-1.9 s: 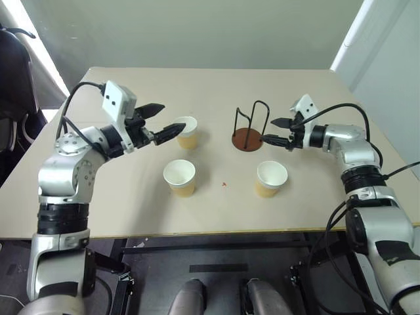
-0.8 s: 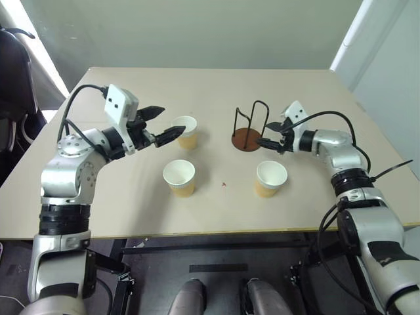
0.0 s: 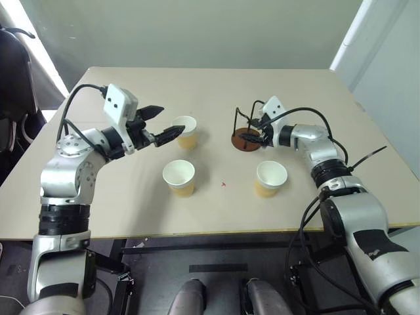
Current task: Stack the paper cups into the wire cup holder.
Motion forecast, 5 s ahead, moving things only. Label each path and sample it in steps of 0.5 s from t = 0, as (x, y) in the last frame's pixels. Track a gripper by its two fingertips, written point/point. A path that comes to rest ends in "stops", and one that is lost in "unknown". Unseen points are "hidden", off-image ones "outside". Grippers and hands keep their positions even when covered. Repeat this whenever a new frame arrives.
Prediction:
black wire cup holder with wooden base: (249, 129) (243, 137) (240, 146) (226, 165) (225, 178) stops
tan and white paper cup: (270, 179) (270, 179) (270, 179) (270, 179) (270, 179) (270, 179) (270, 179) (270, 179) (270, 179) (273, 174) (265, 157)
left gripper: (165, 108)/(186, 126) (164, 108)/(185, 126) (170, 119)/(187, 141) (175, 123)/(184, 148) (175, 131)/(180, 158) (174, 134)/(179, 161) (179, 131)/(184, 159) (191, 140)/(192, 169) (193, 142)/(195, 172) (187, 140)/(187, 172) (186, 138)/(184, 169)
right gripper: (248, 121)/(238, 136) (241, 131)/(237, 137) (239, 142)/(237, 146) (225, 162)/(223, 167) (224, 176)/(222, 181) (223, 176)/(225, 193) (231, 170)/(232, 191) (253, 162)/(256, 185) (260, 172)/(266, 194) (275, 178)/(272, 189) (273, 163)/(266, 174)

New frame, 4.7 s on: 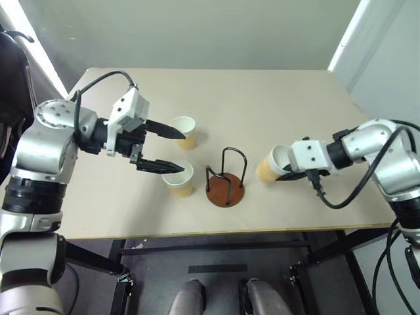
tan and white paper cup: (276, 164) (256, 151) (243, 145) (235, 160) (223, 178) stops
tan and white paper cup: (179, 178) (179, 178) (179, 178) (179, 178) (179, 178) (179, 178) (179, 178) (177, 176) (175, 168) (181, 143) (199, 123)
left gripper: (186, 138)/(184, 169) (185, 138)/(184, 169) (185, 138)/(184, 169) (185, 138)/(184, 169) (176, 142)/(174, 173) (165, 151)/(159, 183) (170, 159)/(161, 191) (171, 169)/(164, 188) (167, 170)/(166, 175) (172, 146)/(174, 151) (187, 123)/(191, 130)
right gripper: (282, 169)/(275, 180) (265, 157)/(258, 169) (252, 152)/(245, 164) (242, 159)/(241, 173) (233, 151)/(238, 168) (243, 134)/(246, 154) (252, 136)/(255, 156) (259, 139)/(262, 159) (265, 140)/(267, 159) (272, 143)/(273, 161) (278, 149)/(280, 167)

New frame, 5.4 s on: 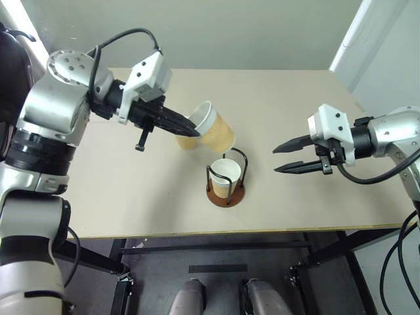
tan and white paper cup: (211, 128) (215, 142) (215, 146) (218, 153) (221, 162) (224, 173) stops
left gripper: (196, 127)/(200, 135) (201, 142)/(204, 149) (202, 146)/(205, 153) (205, 150)/(206, 159) (208, 145)/(203, 166) (208, 131)/(201, 162) (188, 106)/(187, 138) (179, 108)/(178, 138) (182, 116)/(181, 140) (181, 126)/(181, 140) (180, 136)/(180, 140)
right gripper: (272, 152)/(274, 170) (271, 155)/(272, 173) (271, 156)/(272, 174) (271, 156)/(272, 174) (271, 156)/(272, 173) (270, 152)/(270, 169) (265, 136)/(263, 153) (260, 132)/(258, 150) (260, 137)/(260, 156) (266, 145)/(267, 164) (273, 154)/(274, 172)

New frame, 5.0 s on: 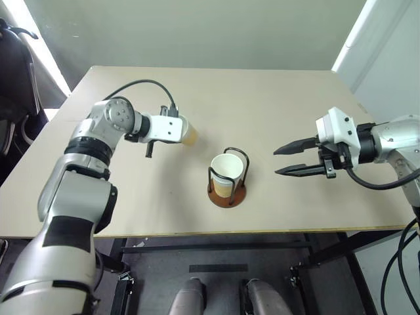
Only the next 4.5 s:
tan and white paper cup: (184, 131) (212, 118) (231, 122) (226, 137) (222, 146) (222, 154) (226, 163) (228, 169) stops
left gripper: (180, 136)/(180, 140) (203, 124)/(205, 130) (218, 126)/(221, 134) (212, 139)/(215, 148) (208, 148)/(211, 156) (214, 149)/(211, 161) (230, 141)/(215, 164) (235, 124)/(220, 153) (195, 114)/(195, 129) (155, 103)/(171, 105)
right gripper: (273, 154)/(274, 172) (277, 158)/(279, 176) (274, 162)/(276, 180) (270, 157)/(272, 175) (267, 156)/(268, 174) (266, 155)/(267, 174) (267, 155)/(267, 173) (270, 150)/(270, 167) (281, 136)/(277, 149) (291, 122)/(283, 130)

